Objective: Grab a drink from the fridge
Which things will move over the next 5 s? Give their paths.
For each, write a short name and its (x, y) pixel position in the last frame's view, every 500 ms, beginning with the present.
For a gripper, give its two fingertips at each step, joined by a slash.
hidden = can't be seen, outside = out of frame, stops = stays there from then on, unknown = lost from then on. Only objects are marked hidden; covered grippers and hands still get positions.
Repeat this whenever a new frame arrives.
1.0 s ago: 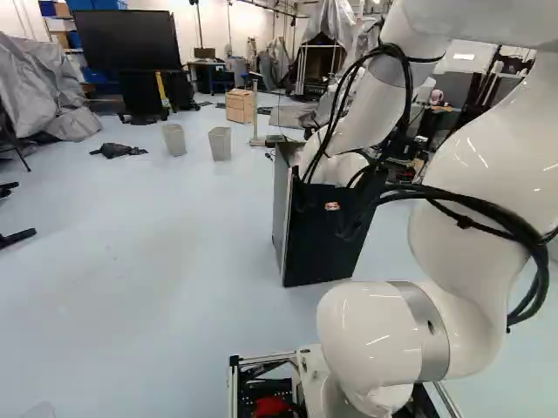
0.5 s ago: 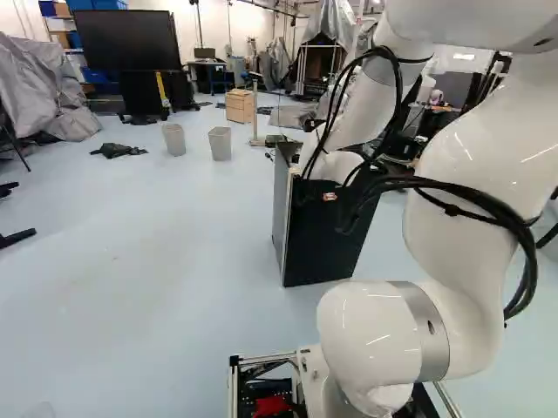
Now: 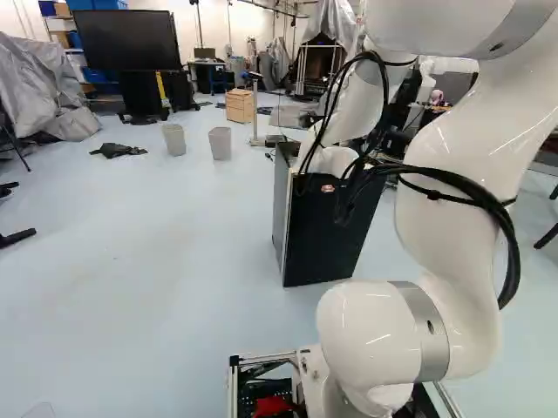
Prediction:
robot's right gripper: (298, 151)/(329, 152) (298, 152)/(329, 153) (296, 151)/(326, 152) (299, 150)/(322, 150) (305, 146)/(316, 146) (306, 138)/(318, 138) (306, 133)/(318, 133) (306, 135)/(318, 135) (304, 141)/(316, 141) (301, 153)/(314, 153) (300, 169)/(313, 169)

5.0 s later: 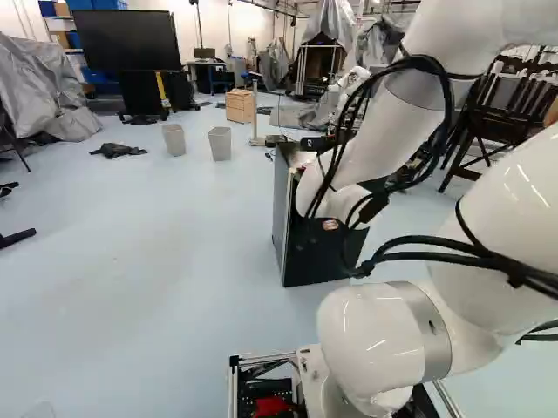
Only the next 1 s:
red drink can: (306, 178) (307, 186) (308, 194)
robot's right gripper: (300, 169)/(313, 169) (299, 181)/(313, 181) (299, 186)/(313, 185)

